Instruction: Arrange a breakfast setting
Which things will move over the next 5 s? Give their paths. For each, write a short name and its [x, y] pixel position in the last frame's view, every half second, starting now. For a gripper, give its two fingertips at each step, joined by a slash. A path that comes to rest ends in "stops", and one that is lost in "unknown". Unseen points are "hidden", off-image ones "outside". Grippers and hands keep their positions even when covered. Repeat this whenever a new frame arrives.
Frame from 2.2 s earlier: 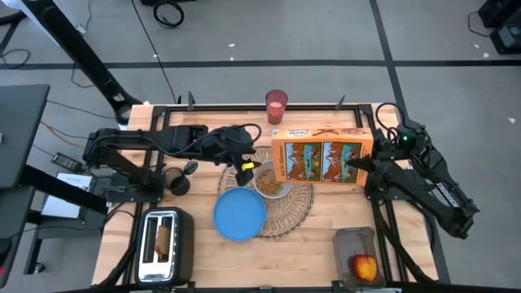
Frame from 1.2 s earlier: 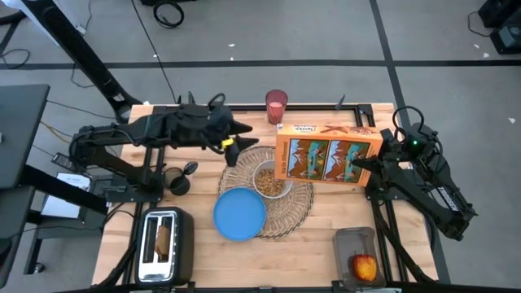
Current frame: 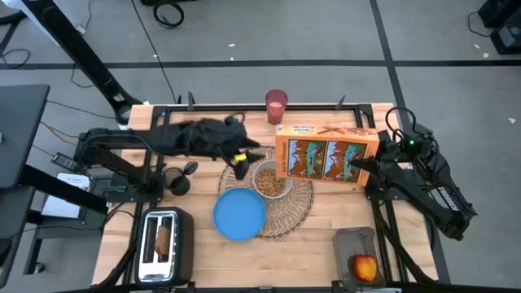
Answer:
orange cereal box: [326, 155] [326, 156] [326, 158] [324, 159] [319, 158] [315, 158] [315, 158] [317, 157] stops
robot's left gripper: [261, 146]/[265, 156] [270, 153]/[274, 162] [279, 150]/[282, 159] [278, 148]/[281, 157] [277, 150]/[280, 159] [276, 152]/[279, 160] [276, 152]/[279, 160] [276, 152]/[279, 160] [274, 150]/[277, 159] [271, 149]/[274, 158] [258, 137]/[259, 146]

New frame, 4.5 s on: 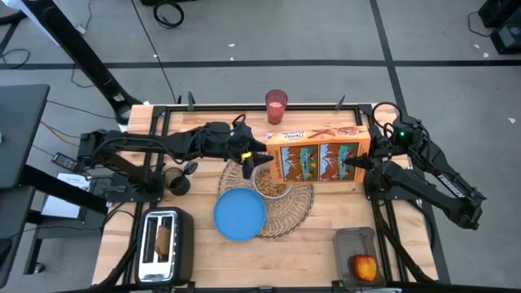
orange cereal box: [318, 156] [319, 156] [322, 147] [335, 130] [414, 92] [452, 81] [432, 76] [379, 76] [351, 73] [340, 68] [335, 65]
robot's left gripper: [271, 149]/[274, 158] [258, 137]/[259, 146] [242, 116]/[240, 128] [230, 97]/[230, 109] [253, 108]/[256, 119] [300, 119]/[304, 134] [327, 107]/[332, 132] [333, 105]/[337, 129] [328, 90]/[333, 111] [324, 79]/[329, 95] [323, 79]/[327, 91]
robot's right gripper: [343, 161]/[339, 151] [343, 161]/[340, 151] [346, 154]/[341, 144] [359, 144]/[352, 132] [415, 122]/[406, 105] [439, 118]/[429, 100] [425, 117]/[416, 99] [393, 111]/[383, 96] [372, 105]/[364, 90] [359, 102]/[353, 87] [356, 104]/[349, 85]

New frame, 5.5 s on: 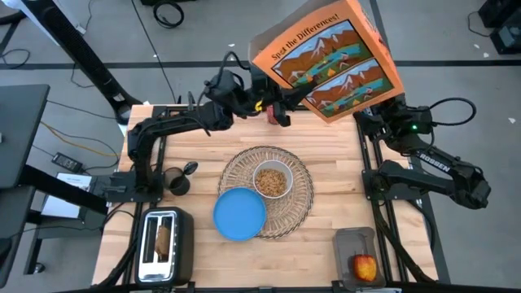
orange cereal box: [327, 60] [303, 57] [281, 57] [291, 72] [297, 75] [297, 72] [297, 69] [300, 68] [322, 62] [332, 71] [336, 89]
robot's left gripper: [312, 68]/[314, 82] [288, 62]/[291, 77] [265, 62]/[267, 77] [276, 81]/[279, 96] [276, 81]/[280, 94] [277, 75]/[281, 88] [277, 75]/[281, 89] [274, 72]/[281, 92] [236, 84]/[243, 103] [214, 85]/[221, 103] [214, 89]/[221, 106]
robot's right gripper: [353, 110]/[345, 89] [346, 109]/[341, 89] [365, 93]/[362, 67] [362, 73]/[358, 45] [335, 76]/[330, 50] [316, 87]/[308, 64] [309, 82]/[306, 72] [309, 79]/[308, 74] [335, 71]/[335, 66] [345, 77]/[346, 73] [340, 98]/[343, 95]

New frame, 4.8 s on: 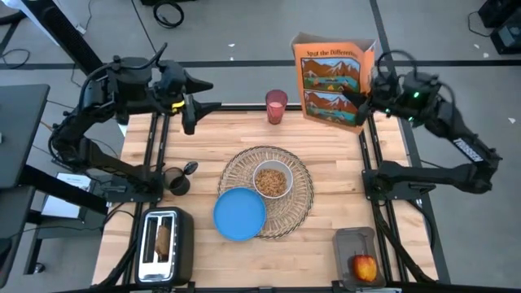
orange cereal box: [333, 82] [339, 93] [344, 97] [348, 101] [349, 102] [350, 103] [351, 106] stops
robot's left gripper: [214, 87]/[221, 104] [212, 93]/[219, 109] [211, 95]/[219, 111] [211, 95]/[219, 111] [211, 95]/[219, 111] [213, 97]/[220, 113] [215, 99]/[221, 117] [226, 100]/[232, 118] stops
robot's right gripper: [341, 90]/[343, 87] [342, 105]/[346, 103] [349, 111]/[353, 111] [346, 111]/[352, 110] [338, 117]/[350, 115] [343, 128]/[356, 127] [344, 140]/[357, 138] [346, 146]/[358, 144] [349, 147]/[360, 144] [344, 153]/[342, 146] [320, 82]/[320, 68]

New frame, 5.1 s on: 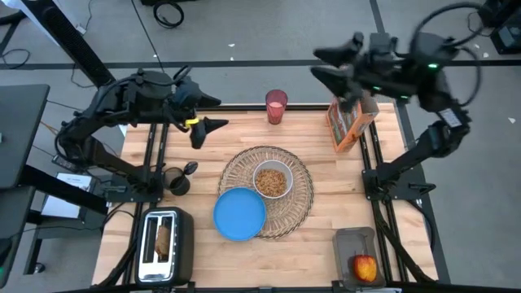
red translucent cup: [276, 107] [276, 107] [276, 107] [276, 107] [276, 107] [279, 108] [285, 113] [302, 129] [296, 132] stops
robot's left gripper: [222, 104]/[228, 122] [189, 108]/[194, 126] [177, 111]/[181, 130] [177, 111]/[182, 130] stops
robot's right gripper: [309, 68]/[312, 52] [245, 73]/[252, 59] [259, 111]/[262, 99] [271, 112]/[272, 102] [274, 116]/[274, 109] [274, 113]/[274, 113] [283, 120]/[283, 120] [300, 133]/[300, 133] [294, 137]/[294, 137] [291, 139]/[291, 138] [290, 136]/[290, 135]

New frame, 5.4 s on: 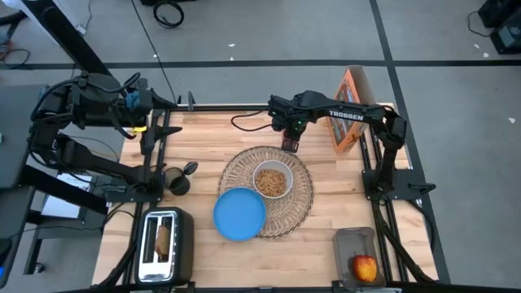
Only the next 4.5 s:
robot's left gripper: [179, 108]/[183, 128] [179, 108]/[183, 128] [178, 116]/[180, 136] [182, 128]/[183, 147] [190, 157]/[195, 173] [195, 162]/[207, 173] [195, 161]/[209, 169] [197, 154]/[204, 168] [189, 153]/[193, 167] [196, 142]/[197, 150]
robot's right gripper: [289, 137]/[290, 133] [283, 132]/[284, 125] [275, 101]/[278, 93] [300, 124]/[303, 116] [298, 151]/[302, 144] [306, 143]/[309, 135] [322, 131]/[324, 122] [331, 125]/[334, 117] [335, 131]/[337, 123] [323, 137]/[326, 131]

